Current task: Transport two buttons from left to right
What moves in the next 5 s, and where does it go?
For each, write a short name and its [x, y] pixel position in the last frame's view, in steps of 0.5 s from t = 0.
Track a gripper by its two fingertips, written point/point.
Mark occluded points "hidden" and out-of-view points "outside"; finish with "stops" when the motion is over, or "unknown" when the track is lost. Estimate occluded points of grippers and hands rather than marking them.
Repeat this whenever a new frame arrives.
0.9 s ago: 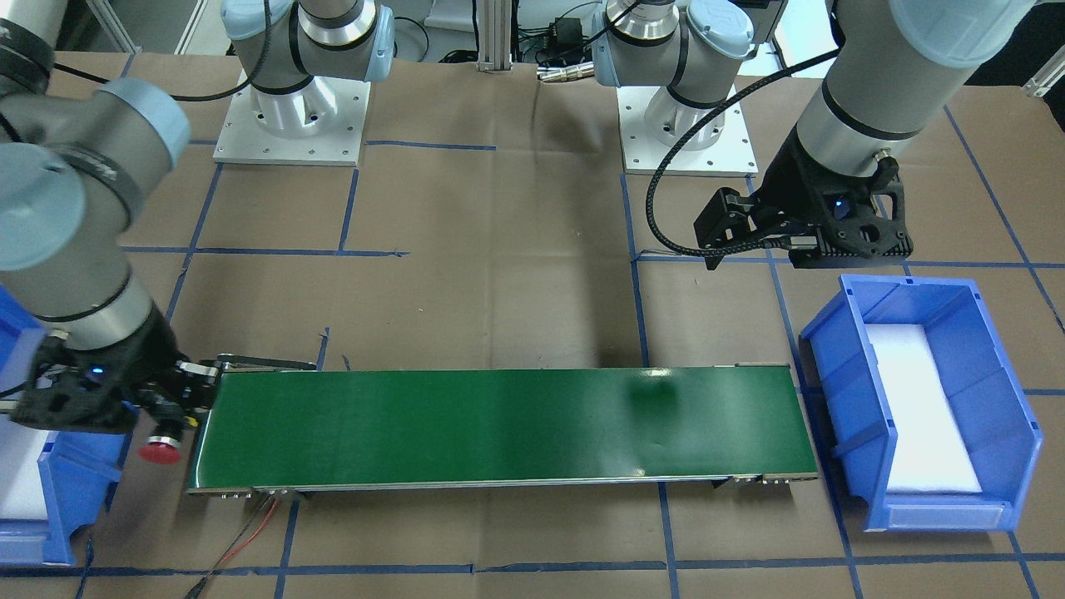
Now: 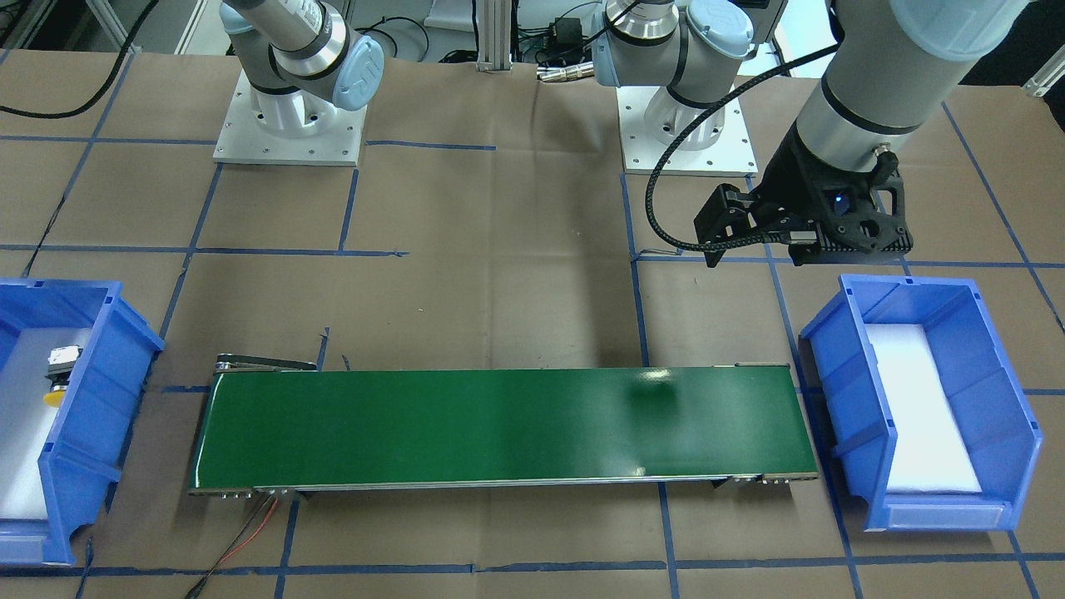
robot's right gripper: outside outside [28, 448]/outside [48, 447]/[17, 449] [56, 443]/outside outside [17, 373]/outside [168, 276]/[79, 268] [248, 238]/[159, 234] [289, 226]/[200, 224] [293, 224]/[204, 222]

